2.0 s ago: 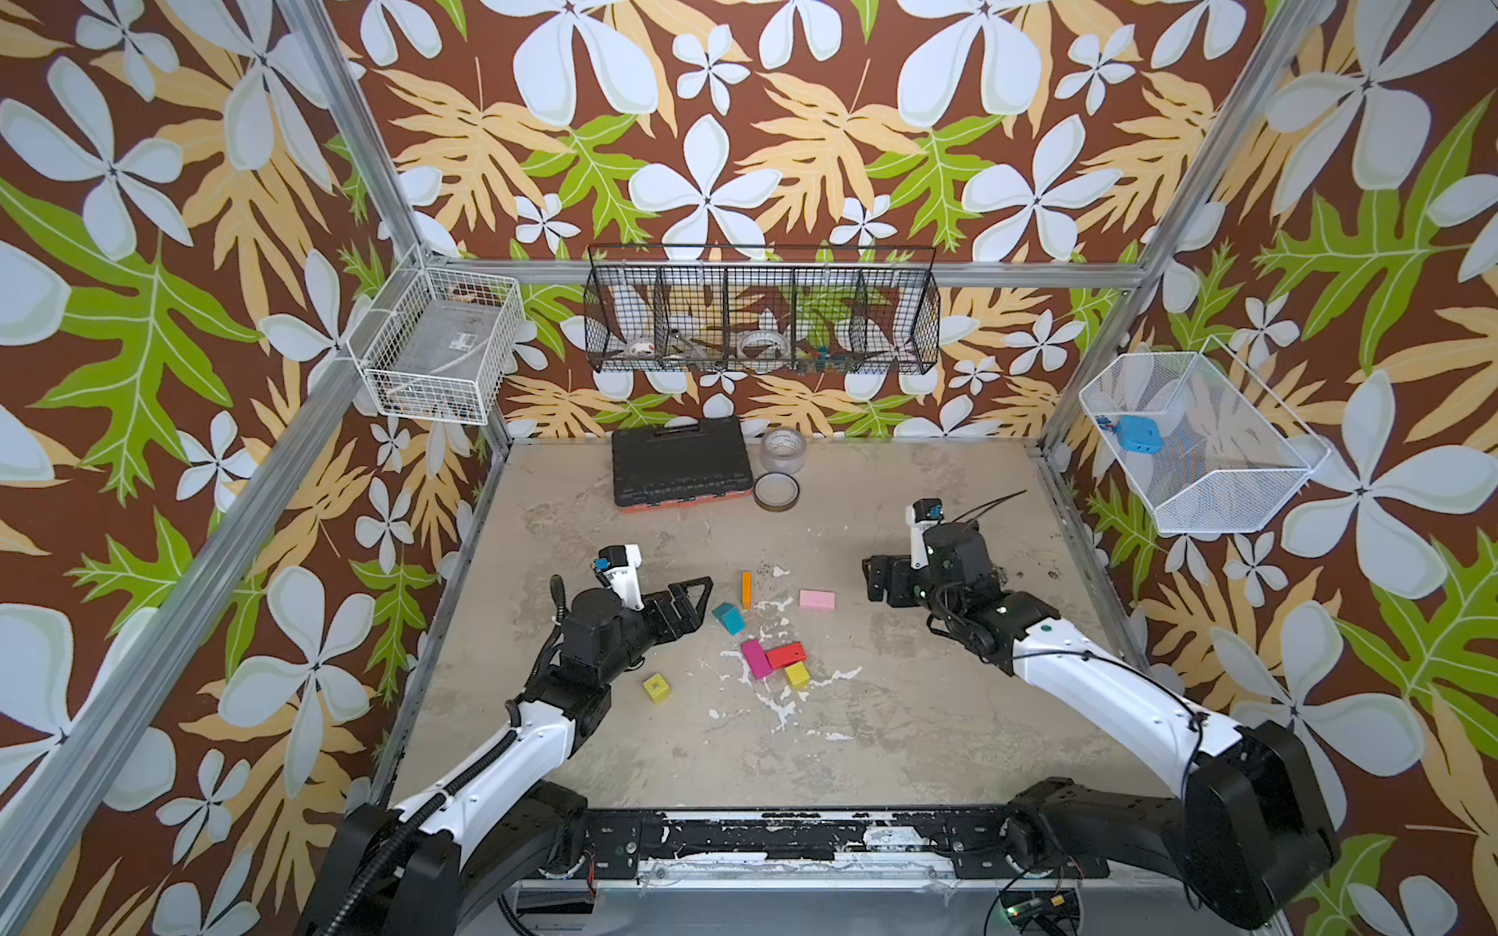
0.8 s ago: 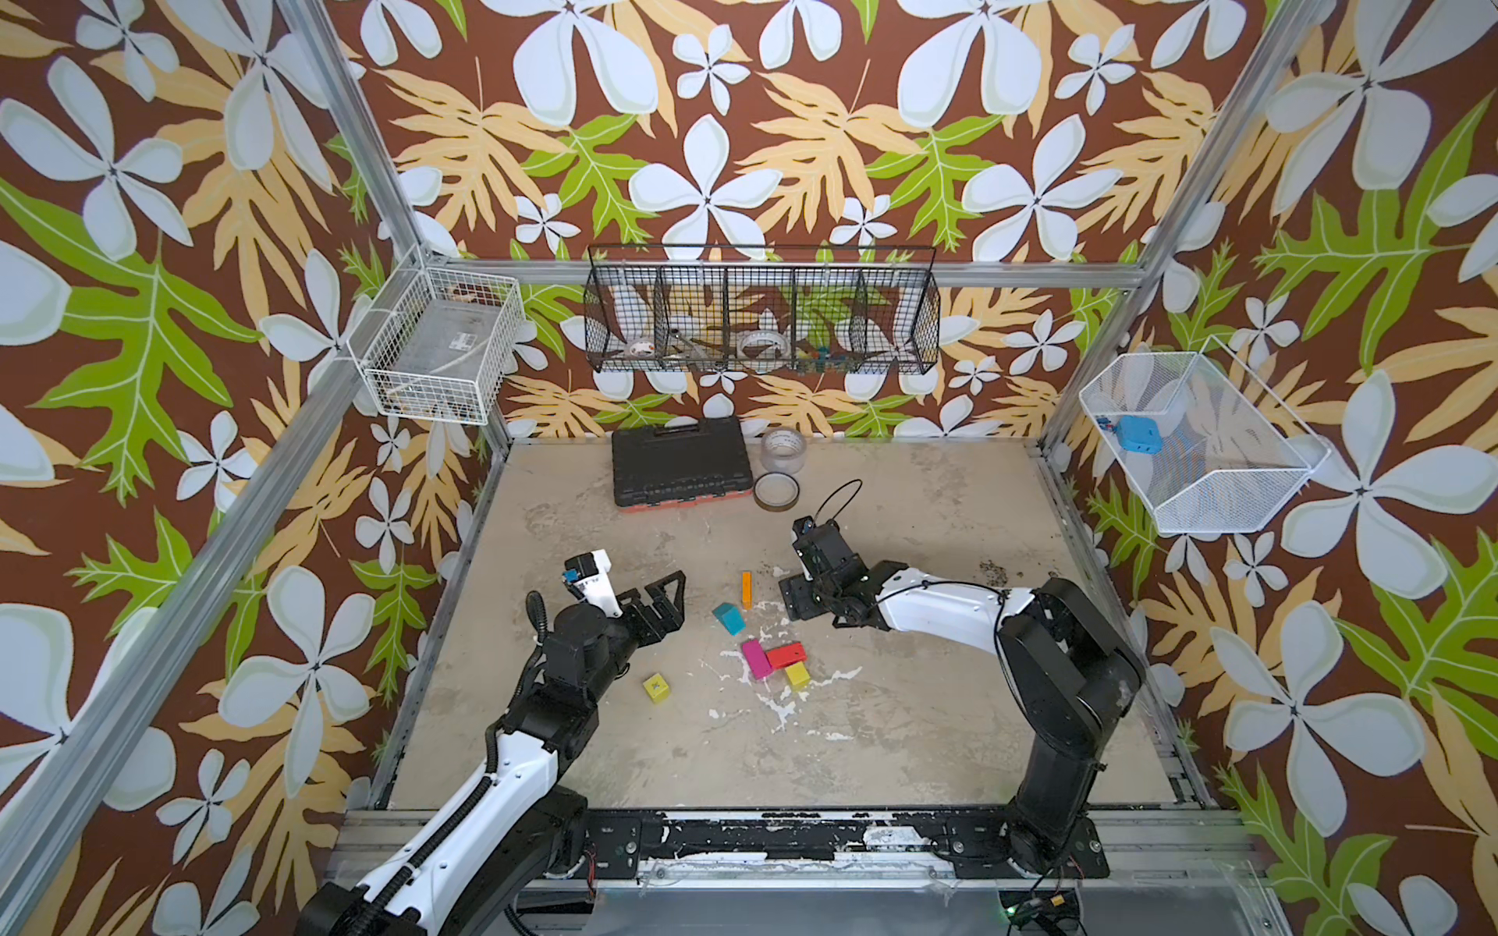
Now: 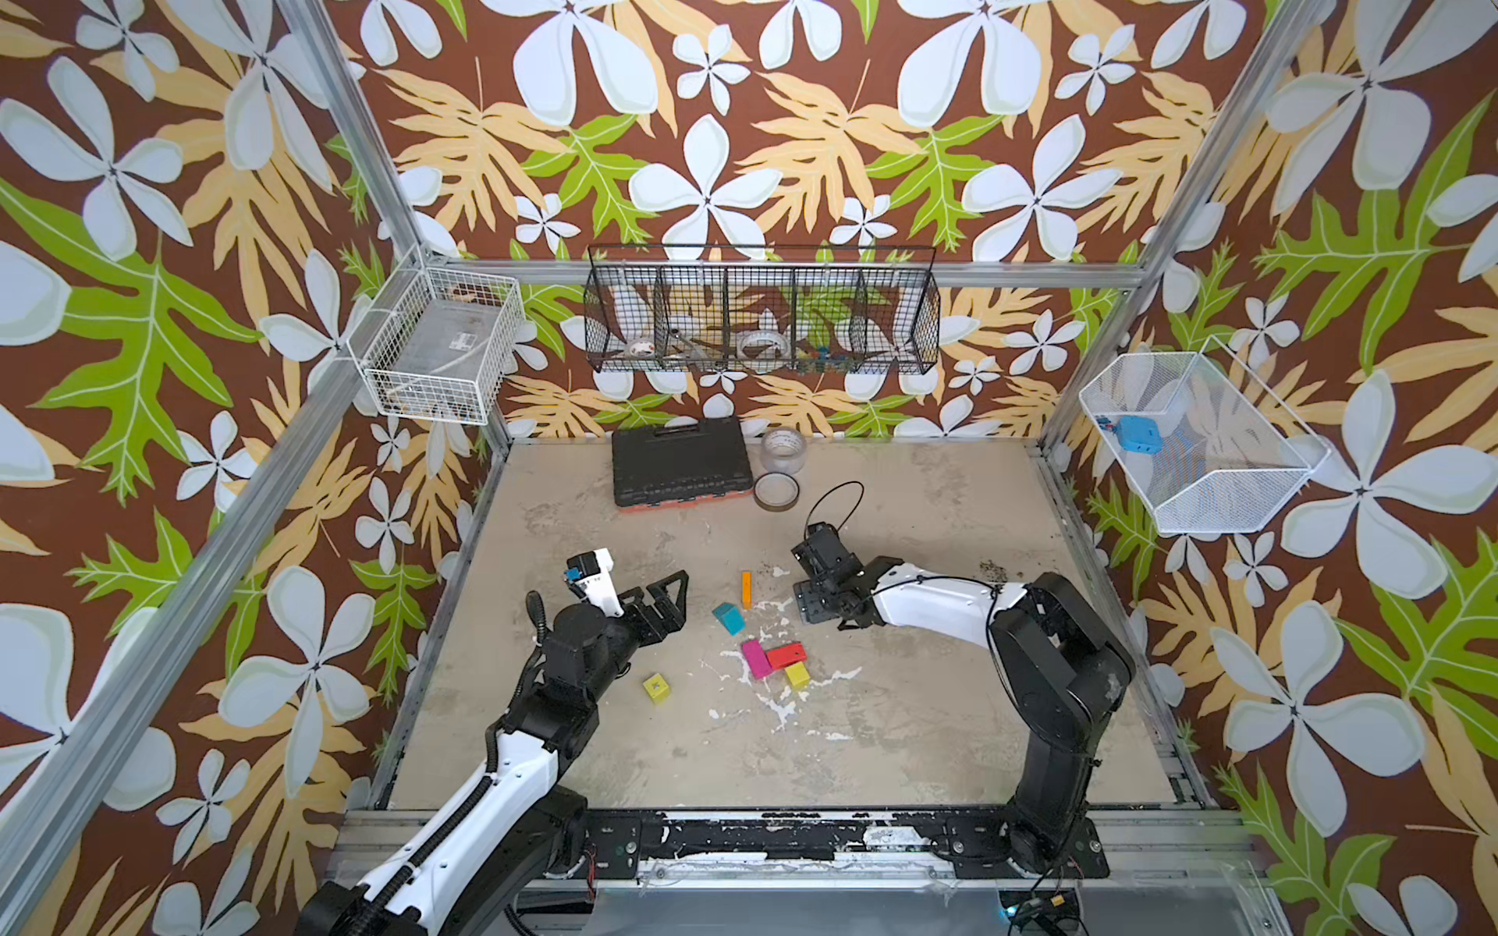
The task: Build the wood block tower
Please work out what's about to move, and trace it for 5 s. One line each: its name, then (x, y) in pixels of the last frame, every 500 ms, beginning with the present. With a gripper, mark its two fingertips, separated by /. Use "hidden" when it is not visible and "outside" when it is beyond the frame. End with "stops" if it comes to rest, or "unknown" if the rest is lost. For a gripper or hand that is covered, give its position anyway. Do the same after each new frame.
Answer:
robot's left gripper: (642, 590)/(685, 575) (643, 591)/(686, 576) (643, 591)/(686, 576) (646, 592)/(688, 578) (644, 589)/(687, 575) (657, 591)/(699, 578) (701, 592)/(736, 588) stops
robot's right gripper: (806, 599)/(846, 588) (807, 605)/(841, 597) (811, 603)/(840, 597) (831, 582)/(861, 578) (881, 568)/(915, 567) (921, 592)/(953, 599) (908, 597)/(938, 603) (899, 589)/(929, 593) (890, 587)/(920, 590) stops

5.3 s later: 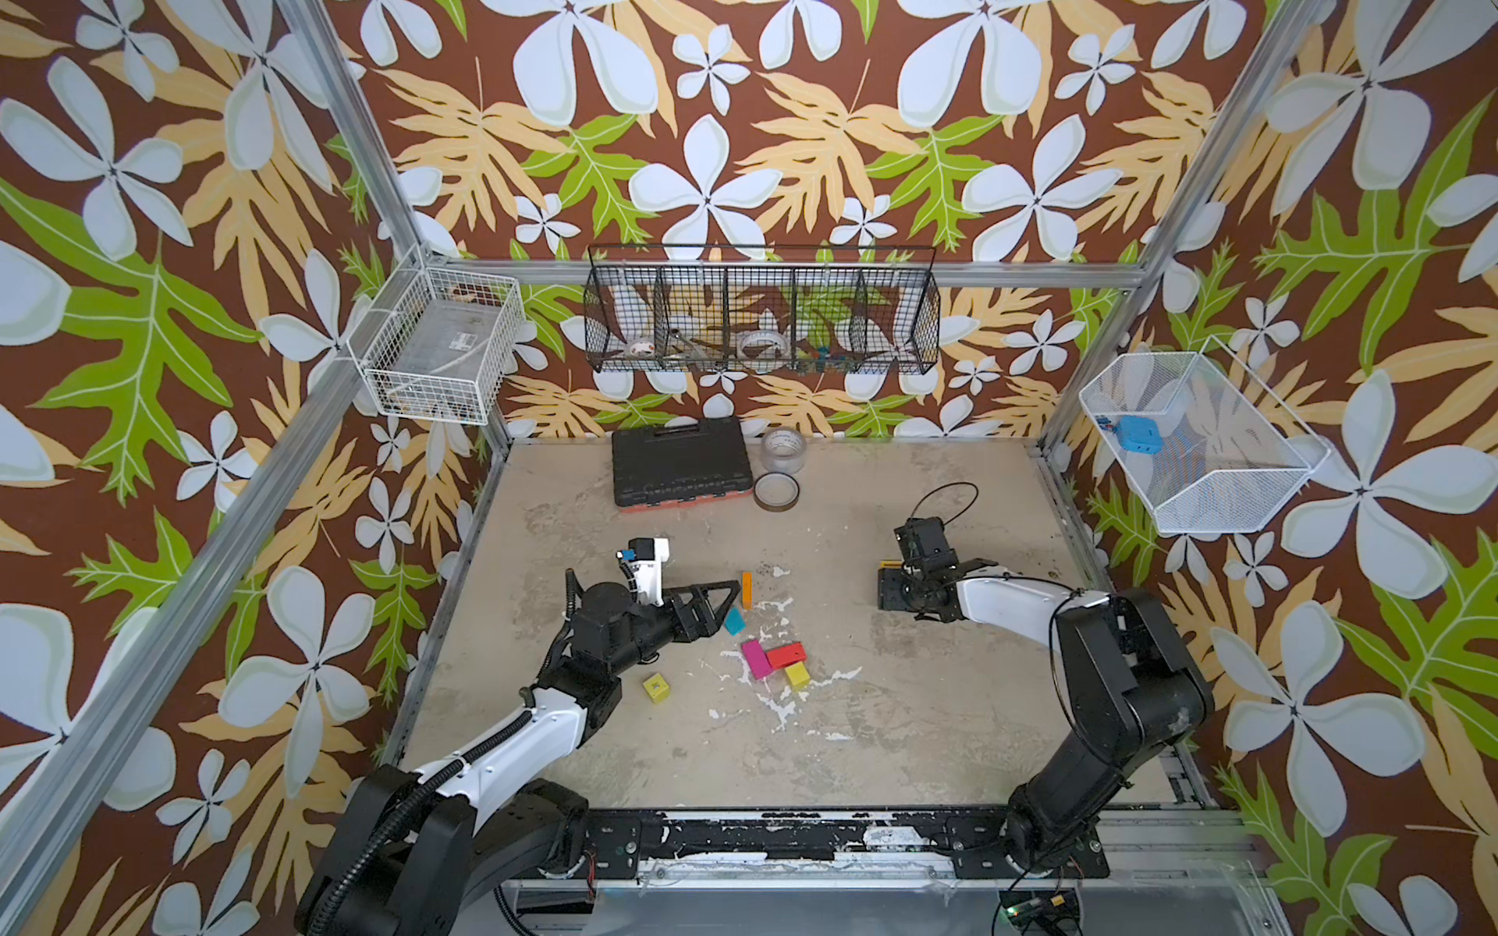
robot's left gripper: (704, 589)/(738, 586) (704, 589)/(738, 586) (703, 589)/(738, 585) (694, 588)/(731, 583) (635, 595)/(678, 577) (615, 605)/(658, 577) stops
robot's right gripper: (882, 591)/(919, 593) (878, 588)/(924, 591) (871, 546)/(924, 552) (856, 540)/(908, 541) (795, 576)/(836, 564) (762, 609)/(797, 594) (740, 651)/(763, 636) (744, 656)/(762, 645) (741, 666)/(760, 653) (745, 664)/(757, 655) (757, 643)/(769, 636)

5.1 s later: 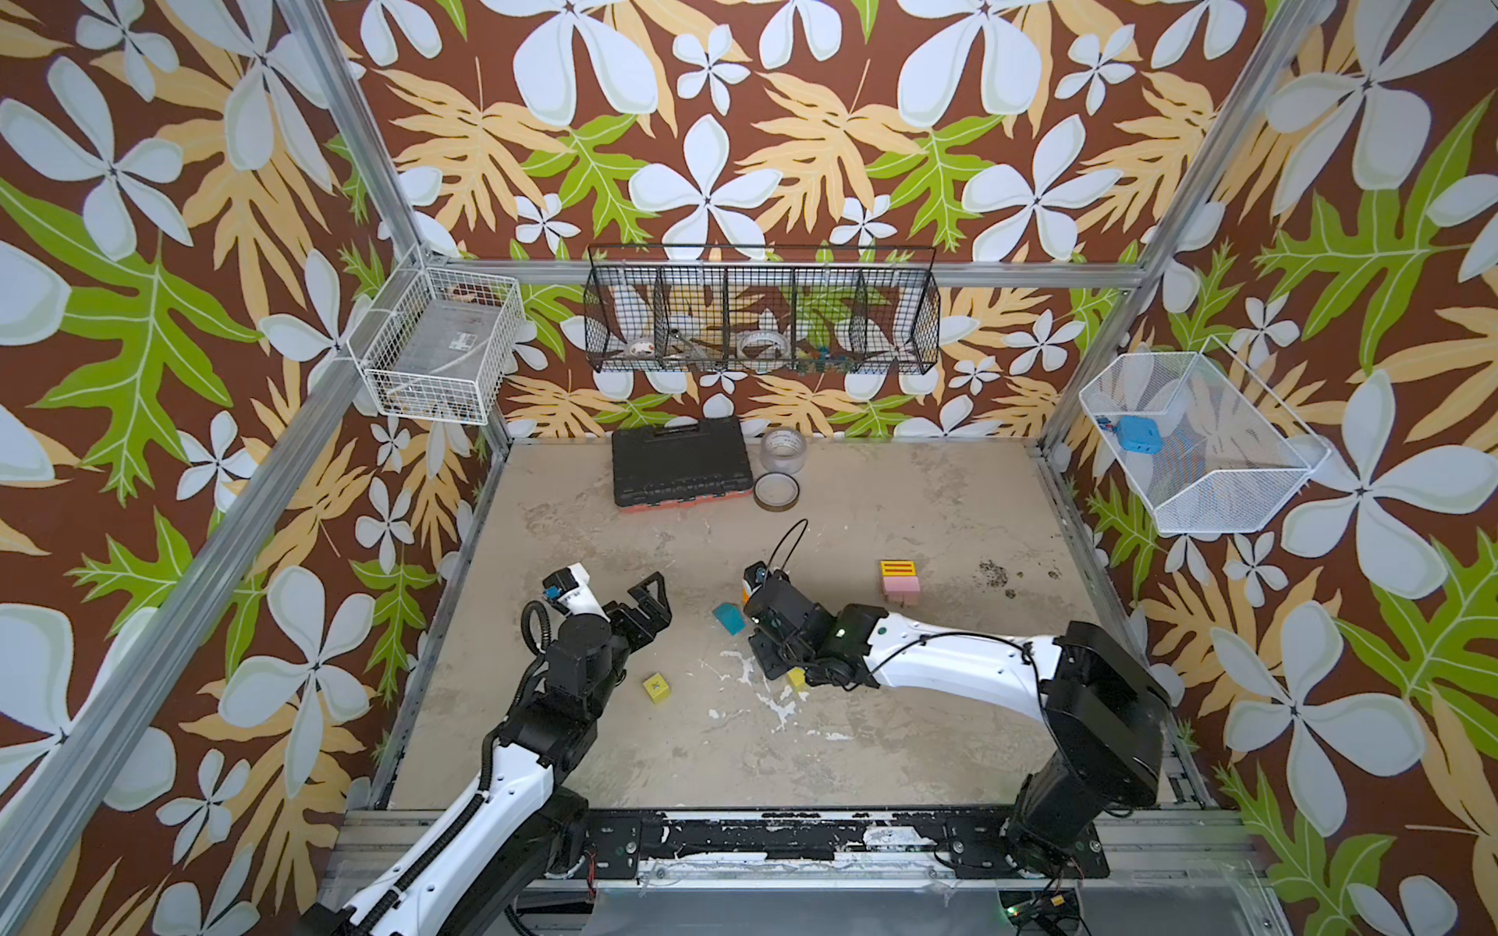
magenta block: hidden (896, 498) hidden hidden hidden hidden hidden hidden (906, 566) stops
robot's left gripper: (617, 603)/(660, 577) (621, 607)/(664, 580) (646, 598)/(690, 581) (657, 597)/(700, 581) (662, 600)/(705, 585) (644, 588)/(691, 573) (643, 575)/(688, 558) (656, 570)/(701, 554) stops
robot's right gripper: (761, 637)/(773, 630) (846, 549)/(861, 547) (940, 510)/(953, 515) (930, 529)/(943, 532) (926, 537)/(939, 540) (910, 537)/(924, 538) (912, 533)/(926, 534) (905, 543)/(918, 544) (900, 556)/(913, 557) stops

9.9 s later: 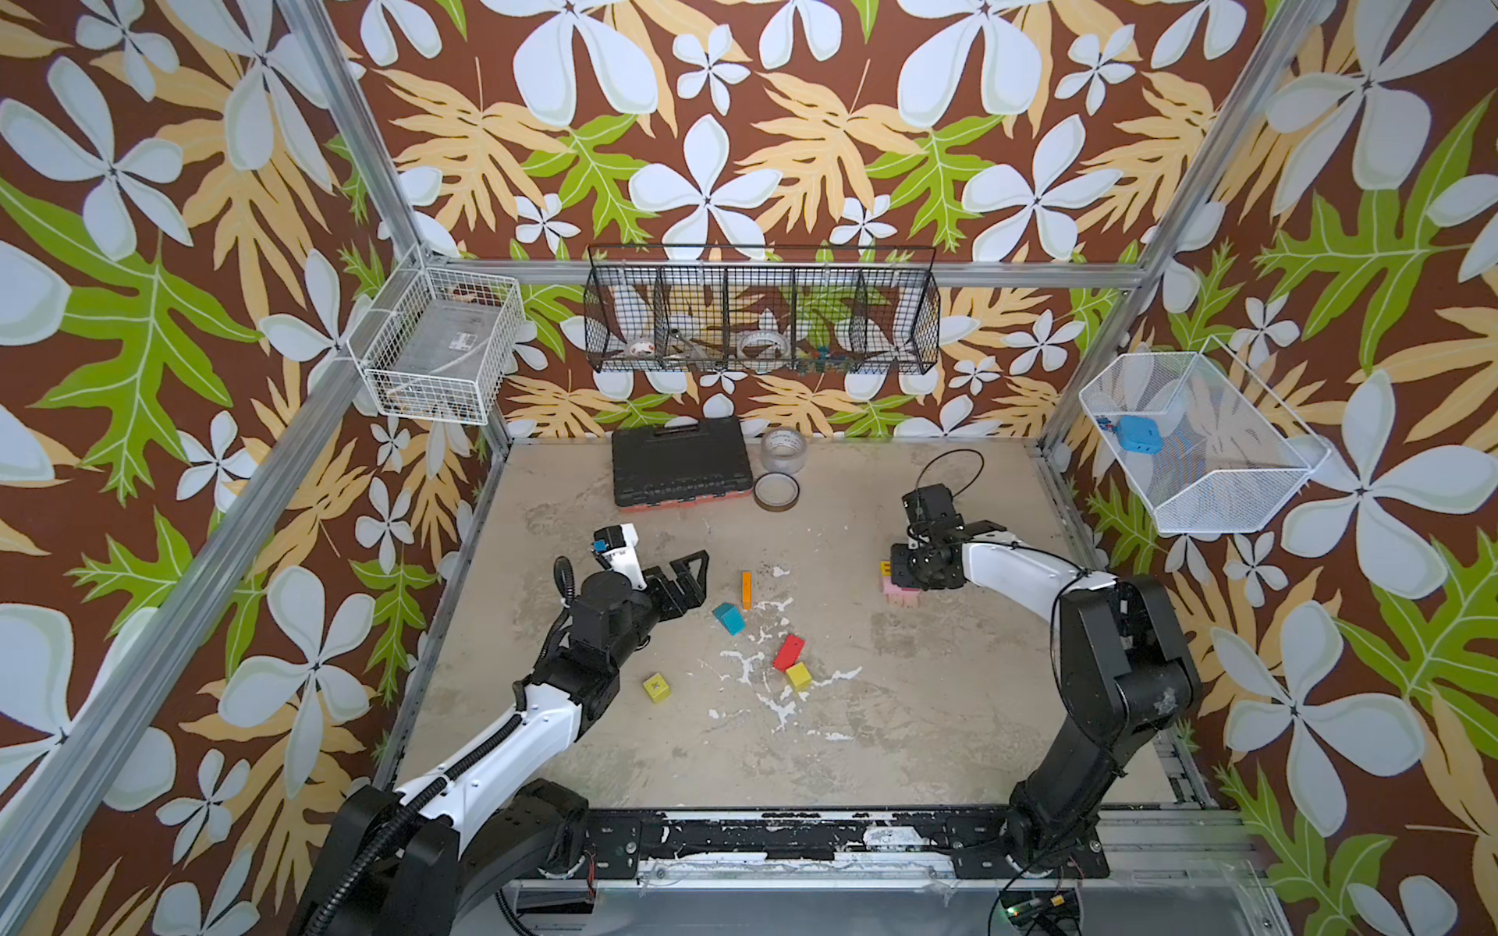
robot's left gripper: (661, 569)/(706, 555) (661, 569)/(706, 555) (661, 568)/(705, 554) (660, 574)/(707, 564) (721, 581)/(768, 590) (715, 583)/(758, 588) (743, 592)/(786, 599) (723, 579)/(757, 580) (741, 587)/(764, 588) (742, 582)/(751, 583) (744, 582)/(752, 584)
robot's right gripper: (900, 573)/(917, 574) (895, 574)/(924, 575) (908, 552)/(949, 557) (927, 566)/(980, 583) (964, 533)/(1007, 554) (940, 516)/(982, 528) (955, 532)/(1006, 543) (951, 536)/(994, 545) (901, 572)/(919, 553) stops

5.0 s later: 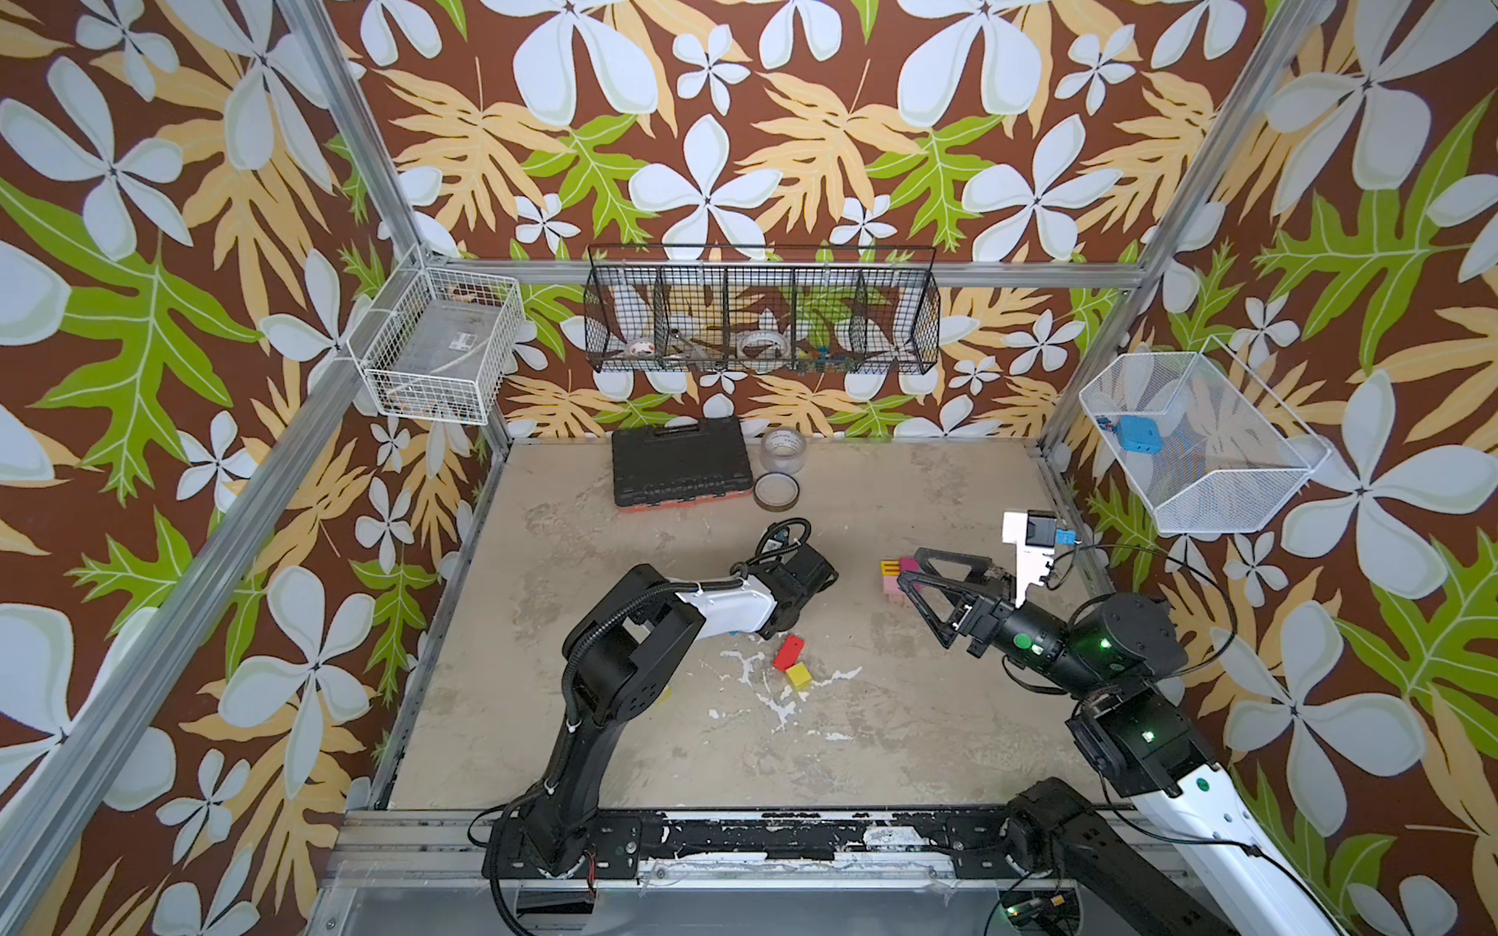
robot's left gripper: (744, 582)/(752, 584) (750, 579)/(768, 585) (759, 588)/(787, 597) (731, 591)/(775, 596) (729, 543)/(783, 561) (751, 552)/(794, 591) (769, 577)/(806, 612) (779, 571)/(815, 605) (769, 559)/(805, 589) (774, 578)/(802, 604) (769, 593)/(794, 616)
robot's right gripper: (900, 573)/(914, 553) (899, 571)/(915, 552) (894, 569)/(913, 550) (901, 549)/(942, 536) (933, 540)/(988, 537) (942, 537)/(1001, 546) (938, 522)/(996, 528) stops

